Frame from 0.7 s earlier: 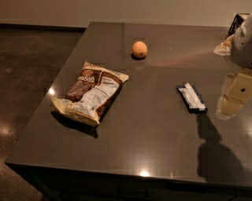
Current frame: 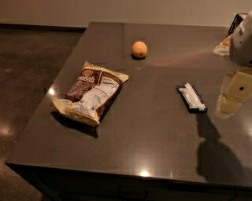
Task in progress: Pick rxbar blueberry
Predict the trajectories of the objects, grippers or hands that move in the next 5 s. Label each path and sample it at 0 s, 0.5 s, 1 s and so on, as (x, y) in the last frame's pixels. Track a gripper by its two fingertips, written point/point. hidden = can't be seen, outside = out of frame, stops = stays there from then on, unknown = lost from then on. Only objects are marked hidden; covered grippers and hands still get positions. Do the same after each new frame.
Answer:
blue and white snack bar: (192, 98) (192, 98) (192, 98) (192, 98) (192, 98) (192, 98) (192, 98) (192, 98) (191, 99) (189, 94) (187, 80)
robot gripper: (221, 116)/(215, 51) (210, 108)/(220, 54) (200, 100)/(224, 56) (191, 101)/(224, 68) (184, 104)/(218, 77) (180, 107)/(213, 85) (180, 107)/(209, 90) (180, 106)/(205, 94) (183, 105)/(199, 96) (185, 100)/(194, 93) (183, 86)/(191, 79)

